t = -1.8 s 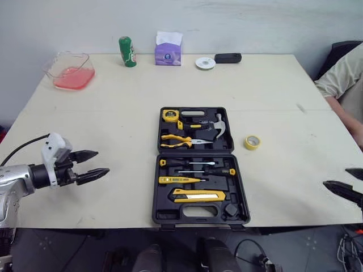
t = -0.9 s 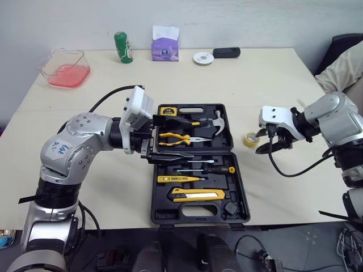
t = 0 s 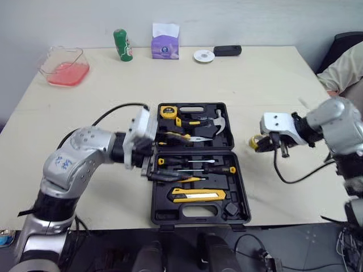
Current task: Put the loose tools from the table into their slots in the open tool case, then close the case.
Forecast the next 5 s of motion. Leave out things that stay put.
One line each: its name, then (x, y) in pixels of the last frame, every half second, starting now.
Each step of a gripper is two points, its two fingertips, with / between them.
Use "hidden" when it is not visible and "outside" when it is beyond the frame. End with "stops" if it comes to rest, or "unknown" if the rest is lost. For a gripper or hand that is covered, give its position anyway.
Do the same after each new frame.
yellow tape roll: (257, 142) (248, 165) (240, 188) (232, 207) (232, 207) (231, 207) (232, 207) (235, 207) (236, 205) stops
left gripper: (191, 142)/(192, 176) (193, 153)/(191, 188) (196, 164)/(190, 200) (197, 172)/(189, 208) (193, 168)/(187, 203) (189, 165)/(186, 198) (177, 160)/(176, 184) (152, 153)/(152, 155) (149, 145)/(154, 151) (145, 138)/(156, 146) (148, 133)/(159, 142)
right gripper: (255, 150)/(256, 141) (246, 177)/(248, 159) (238, 204)/(240, 178) (231, 223)/(234, 191) (231, 206)/(233, 185) (231, 190)/(233, 179) (233, 171)/(234, 168) (238, 151)/(239, 148) (239, 148)/(246, 142) (240, 145)/(252, 135) (238, 141)/(251, 131)

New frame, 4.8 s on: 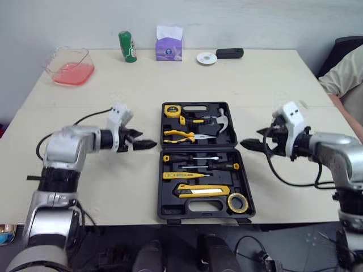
yellow tape roll: (238, 203) (237, 203) (237, 203) (244, 197) (231, 185) hidden hidden hidden hidden hidden hidden
black tool case: (204, 164) (203, 164) (202, 164) (208, 159) (202, 135) (196, 147) (196, 164) (197, 163) (197, 161) (211, 165) (215, 168)
left gripper: (143, 133)/(157, 143) (155, 134)/(162, 141) (168, 134)/(168, 138) (171, 132)/(170, 136) (163, 118)/(164, 121) (142, 133)/(148, 145) (121, 147)/(130, 163) (135, 138)/(140, 146) (163, 126)/(163, 130) (166, 139)/(166, 142) (195, 145)/(194, 147)
right gripper: (240, 143)/(256, 131) (235, 139)/(243, 131) (230, 136)/(230, 131) (233, 132)/(233, 128) (233, 121)/(235, 117) (242, 148)/(246, 139) (250, 198)/(253, 187) (244, 206)/(245, 200) (235, 196)/(235, 192) (247, 193)/(248, 190) (261, 188)/(262, 185)

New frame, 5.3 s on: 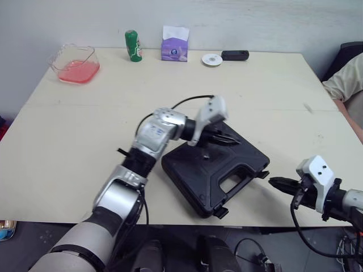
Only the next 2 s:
left gripper: (240, 142)/(239, 144) (247, 154)/(245, 156) (244, 156)/(242, 159) (210, 191)/(208, 193) (203, 197)/(200, 199)
right gripper: (268, 181)/(269, 179) (259, 175)/(260, 173) (253, 177)/(254, 174) (228, 216)/(228, 213) (213, 214)/(214, 210)

